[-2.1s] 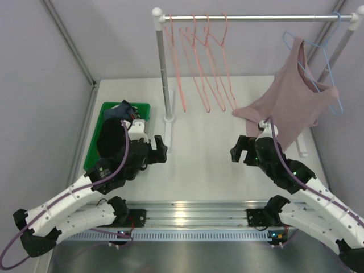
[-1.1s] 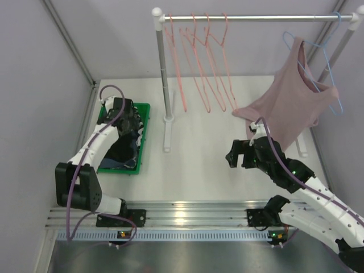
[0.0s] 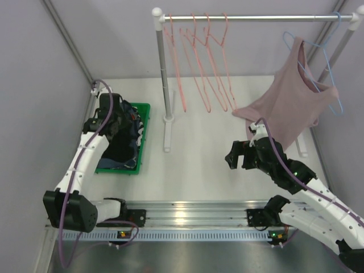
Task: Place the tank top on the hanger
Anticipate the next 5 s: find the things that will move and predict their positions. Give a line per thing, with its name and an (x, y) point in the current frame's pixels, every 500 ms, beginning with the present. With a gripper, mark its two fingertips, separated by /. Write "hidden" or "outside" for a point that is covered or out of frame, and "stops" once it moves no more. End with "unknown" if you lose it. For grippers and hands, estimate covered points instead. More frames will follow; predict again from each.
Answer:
black tank top: (118, 137) (131, 126) (158, 143) (186, 168) (201, 178) (202, 179) (202, 179) (202, 178) (204, 176) (211, 173) (218, 167)
robot's left gripper: (123, 121)/(123, 121) (126, 92)/(126, 92) (160, 127)/(160, 127) (188, 155)/(198, 156) (170, 165)/(177, 165) (153, 165)/(160, 163) (152, 161)/(159, 158) (160, 170)/(166, 168) (176, 175)/(183, 174) (186, 176)/(193, 175) (192, 169)/(198, 169)
robot's right gripper: (226, 158)/(245, 155) (227, 155)/(246, 152) (228, 155)/(247, 152) (227, 157)/(245, 154) (210, 178)/(226, 173) (187, 198)/(199, 191) (182, 201)/(191, 197) (193, 196)/(193, 195) (207, 173)/(207, 173) (223, 159)/(223, 158) (226, 133)/(226, 133)

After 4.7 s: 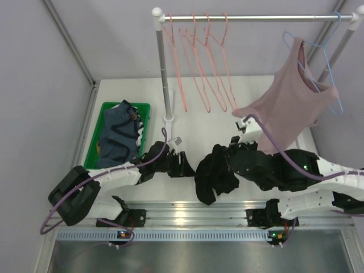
black tank top: (216, 172) (218, 163) (212, 169) (207, 174) stops
robot's left gripper: (190, 175)/(196, 175) (189, 158)/(195, 159) (176, 144)/(184, 149) (190, 151)/(196, 157) (190, 154)/(195, 162) (200, 158)/(202, 161) (200, 158)/(200, 158) (194, 148)/(194, 148) (189, 146)/(189, 146) stops
robot's right gripper: (224, 150)/(225, 150) (223, 123)/(223, 123) (210, 149)/(211, 149) (203, 148)/(204, 148) (203, 147)/(203, 147) (199, 146)/(199, 146) (208, 152)/(223, 148) (220, 182)/(226, 181) (214, 195)/(218, 194) (212, 189)/(217, 187) (213, 189)/(219, 187)

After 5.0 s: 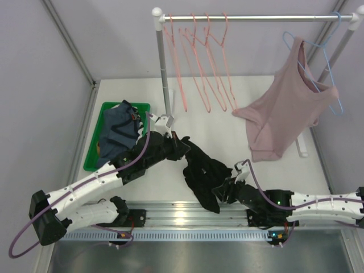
black tank top: (205, 173) (205, 173) (207, 161) (204, 142) (206, 146) (205, 164) (203, 168) stops
robot's left gripper: (189, 148)/(189, 148) (188, 148)/(188, 148) (183, 140)/(183, 140) (172, 98)/(172, 98) (184, 111)/(184, 111) (180, 171)/(180, 171) (178, 165)/(181, 165) (175, 164)/(180, 164) (165, 158)/(172, 158) (163, 156)/(170, 156) (160, 156)/(168, 155)
robot's right gripper: (213, 189)/(219, 187) (215, 187)/(215, 187) (235, 150)/(235, 150) (256, 97)/(256, 97) (236, 112)/(236, 112) (230, 181)/(230, 181) (224, 176)/(225, 177) (222, 167)/(231, 168) (231, 158)/(240, 158) (235, 80)/(247, 79) (221, 62)/(231, 60)

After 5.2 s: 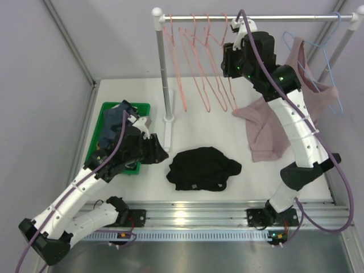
pink wire hanger: (222, 67) (224, 67) (229, 65) (234, 62) (241, 73) (249, 123) (229, 156) (231, 160) (230, 166) (225, 178) (222, 187)
robot's left gripper: (160, 156)/(168, 155) (160, 156)/(167, 155) (160, 156)/(167, 155) (160, 156)/(167, 156) (160, 159)/(168, 159) (171, 167)/(179, 168) (181, 171)/(189, 171) (179, 174)/(184, 174) (178, 176)/(178, 176) (174, 175)/(174, 175) (173, 176)/(173, 176)
robot's right gripper: (222, 65)/(230, 64) (222, 69)/(226, 68) (227, 67)/(227, 67) (232, 61)/(232, 61) (241, 73)/(241, 73) (246, 130)/(247, 129) (230, 161)/(230, 161) (233, 164)/(233, 163) (232, 171)/(233, 171) (229, 183)/(229, 182) (228, 192)/(228, 191)

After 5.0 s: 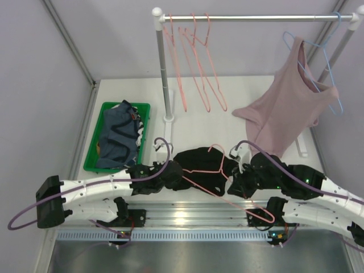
pink wire hanger: (222, 187) (221, 187) (226, 183) (225, 184) (220, 186) (214, 184) (205, 182) (190, 179) (185, 179) stops
robot's left gripper: (173, 176)/(173, 176) (174, 178)/(174, 178) (172, 179)/(172, 179) (172, 178)/(172, 178) (172, 178)/(172, 178) (167, 172)/(167, 172) (168, 172)/(168, 172) (168, 171)/(168, 171) (163, 167)/(168, 168) (165, 167)/(173, 169) (179, 162)/(187, 165)
robot's right gripper: (228, 191)/(228, 191) (228, 191)/(228, 190) (231, 186)/(231, 186) (230, 188)/(231, 187) (224, 190)/(225, 189) (220, 191)/(220, 190) (209, 187)/(209, 186) (195, 183)/(195, 183) (190, 183)/(191, 183) stops

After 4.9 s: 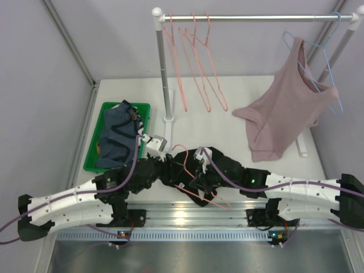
pink wire hanger: (184, 179) (184, 179) (183, 180) (180, 181) (178, 181) (177, 183) (177, 185) (177, 186) (174, 181) (171, 177) (173, 176)
robot's left gripper: (175, 162)/(183, 166) (182, 159)/(190, 163) (186, 162)/(186, 162) (184, 163)/(185, 163) (183, 163)/(184, 164) (186, 168)/(186, 168) (187, 171)/(188, 172) (186, 171)/(186, 172) (180, 164)/(180, 164) (173, 160)/(174, 160) (173, 159)/(174, 159)
robot's right gripper: (190, 184)/(190, 183) (190, 184)/(190, 184) (190, 184)/(190, 184) (192, 179)/(200, 172) (217, 178)/(222, 176) (209, 195)/(213, 194) (204, 196)/(211, 195) (209, 194)/(210, 194) (217, 193)/(218, 193) (223, 193)/(223, 193) (220, 186)/(220, 186)

